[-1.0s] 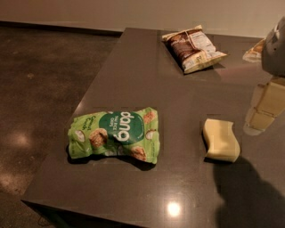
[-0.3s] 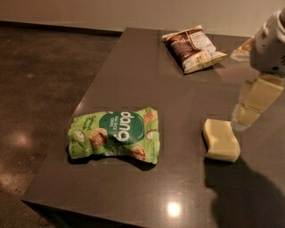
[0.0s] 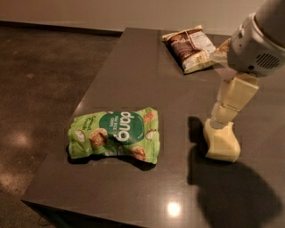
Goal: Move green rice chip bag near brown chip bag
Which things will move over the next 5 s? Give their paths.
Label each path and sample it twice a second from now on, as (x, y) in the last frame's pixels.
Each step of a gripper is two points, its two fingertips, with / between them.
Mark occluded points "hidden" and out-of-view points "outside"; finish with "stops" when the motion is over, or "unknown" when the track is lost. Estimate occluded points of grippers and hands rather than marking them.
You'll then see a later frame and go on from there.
green rice chip bag: (116, 135) (116, 135) (116, 135) (116, 135) (116, 135) (115, 135) (115, 134) (118, 129) (127, 114) (144, 95) (161, 85)
robot gripper: (216, 126)/(211, 58) (189, 134)/(186, 67) (162, 148)/(158, 83) (141, 152)/(144, 90) (126, 158)/(132, 98) (126, 154)/(131, 107) (125, 150)/(129, 117) (127, 141)/(131, 118) (137, 122)/(140, 102) (152, 104)/(155, 86) (166, 93)/(168, 77)

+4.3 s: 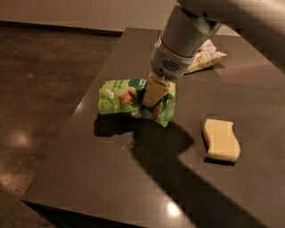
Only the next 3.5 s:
green rice chip bag: (138, 99) (155, 88) (172, 78) (188, 70) (200, 67) (205, 66) (207, 73) (207, 81)
robot gripper: (147, 108)/(150, 89) (161, 97)/(164, 80) (175, 86)/(177, 71) (189, 78)/(190, 64) (200, 74)/(201, 61) (204, 74)/(205, 61) (200, 77)/(210, 55) (195, 80)/(214, 50)

